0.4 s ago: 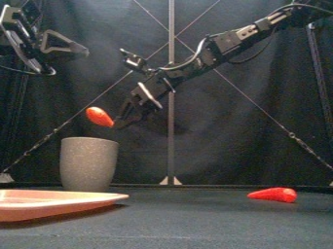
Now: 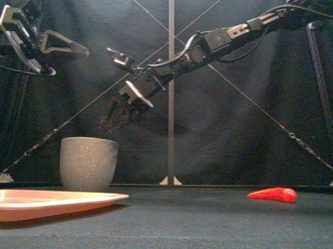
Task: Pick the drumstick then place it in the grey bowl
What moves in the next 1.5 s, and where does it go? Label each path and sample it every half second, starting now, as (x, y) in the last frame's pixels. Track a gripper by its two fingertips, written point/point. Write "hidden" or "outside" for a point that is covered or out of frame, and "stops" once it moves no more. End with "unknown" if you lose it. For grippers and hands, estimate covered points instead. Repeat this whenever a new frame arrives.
right gripper: (100, 128)/(109, 130) (123, 104)/(130, 110) (174, 70)/(176, 82) (203, 62)/(202, 76)

